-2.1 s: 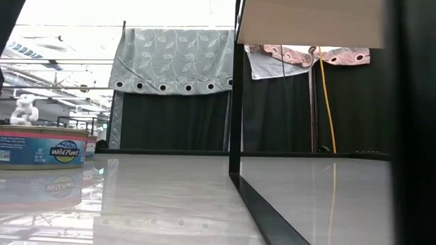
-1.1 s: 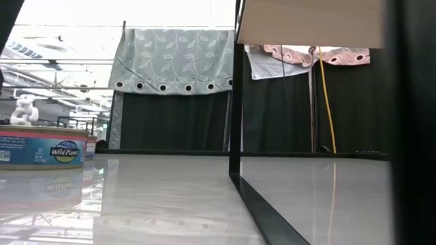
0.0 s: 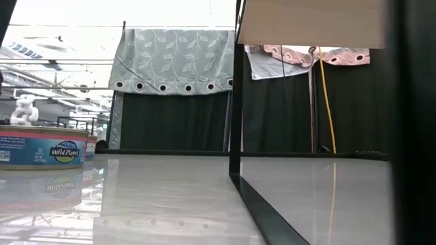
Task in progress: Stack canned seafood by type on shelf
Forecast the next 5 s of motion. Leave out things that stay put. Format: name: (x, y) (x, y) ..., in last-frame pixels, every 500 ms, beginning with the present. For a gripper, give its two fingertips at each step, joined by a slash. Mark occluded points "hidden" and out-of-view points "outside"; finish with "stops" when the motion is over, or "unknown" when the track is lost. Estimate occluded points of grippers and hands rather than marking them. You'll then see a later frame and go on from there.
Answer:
blue and pink salmon can: (39, 148) (39, 148) (39, 148) (38, 148) (42, 138) (53, 136) (68, 145) (74, 149) (75, 149) (67, 144) (58, 139)
robot's left gripper: outside (61, 39)/(61, 39) (36, 118)/(36, 118) (30, 126)/(30, 126) (16, 140)/(17, 140) outside (19, 133)/(19, 133) (54, 127)/(54, 127) (42, 129)/(42, 129) (16, 144)/(16, 144) outside

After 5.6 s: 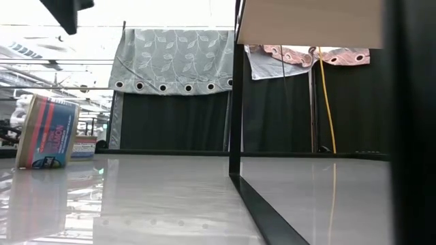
blue and pink salmon can: (47, 132) (47, 132) (46, 132) (84, 106) (195, 0) hidden hidden hidden hidden hidden hidden
robot's left gripper: (72, 37)/(36, 2) (91, 80)/(12, 64) (84, 126)/(19, 122) (83, 121)/(50, 117) outside outside outside outside outside outside outside

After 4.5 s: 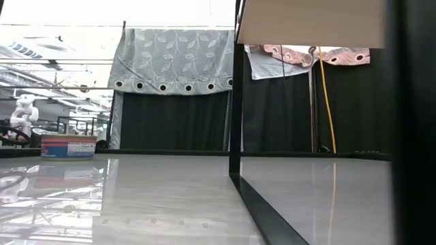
blue and pink salmon can: (69, 148) (69, 148) (69, 148) (69, 148) (69, 148) (81, 148) (127, 149) (157, 149) stops
robot's left gripper: outside outside outside (81, 38)/(94, 35) (44, 110)/(45, 110) (54, 137)/(55, 137) (124, 133)/(124, 133) (136, 137)/(136, 137) (149, 135)/(149, 135) (142, 137)/(143, 137) (138, 134)/(138, 134)

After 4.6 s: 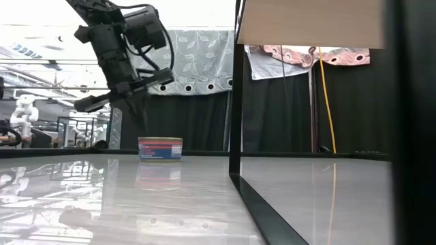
blue and pink salmon can: (160, 150) (160, 150) (164, 150) (135, 139) (134, 139) (134, 139) (134, 139) (138, 135) (153, 118) hidden hidden
robot's left gripper: (144, 134)/(144, 134) (139, 134)/(139, 134) (140, 142)/(141, 142) (112, 146)/(112, 146) (127, 81)/(131, 77) (157, 83)/(135, 81) (154, 103)/(119, 105) (155, 135)/(120, 135) (170, 97)/(156, 98) outside outside

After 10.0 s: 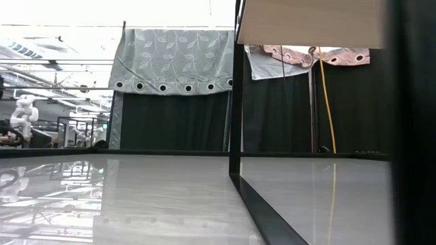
robot's left gripper: outside outside outside outside outside outside outside (185, 12)/(185, 12) (145, 47)/(145, 47) (124, 49)/(124, 49) (113, 46)/(113, 46)
robot's right gripper: outside outside outside outside outside outside (356, 21)/(356, 21) (340, 64)/(340, 64) (340, 67)/(340, 67) (344, 67)/(344, 67) (356, 56)/(356, 56)

